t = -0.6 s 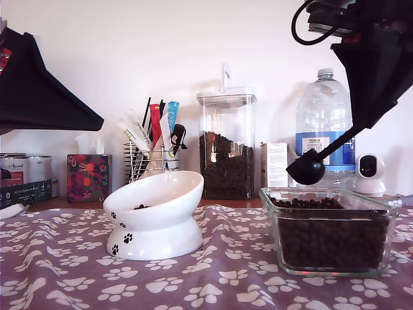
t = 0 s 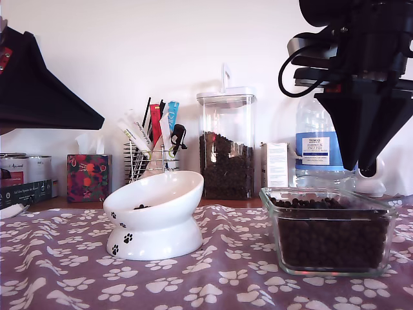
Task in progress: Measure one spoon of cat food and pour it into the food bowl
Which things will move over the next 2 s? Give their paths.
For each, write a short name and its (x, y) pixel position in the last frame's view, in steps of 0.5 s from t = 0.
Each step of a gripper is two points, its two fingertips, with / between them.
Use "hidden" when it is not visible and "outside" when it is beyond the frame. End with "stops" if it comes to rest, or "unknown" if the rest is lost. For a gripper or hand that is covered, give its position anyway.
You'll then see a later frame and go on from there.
left gripper: (104, 119)/(100, 129) (103, 119)/(99, 129) (86, 117)/(83, 126) (68, 114)/(66, 123) (60, 103)/(57, 112)
right gripper: (349, 170)/(364, 169) (330, 145)/(345, 143) (339, 101)/(348, 98) (348, 57)/(352, 54) (390, 27)/(393, 31)

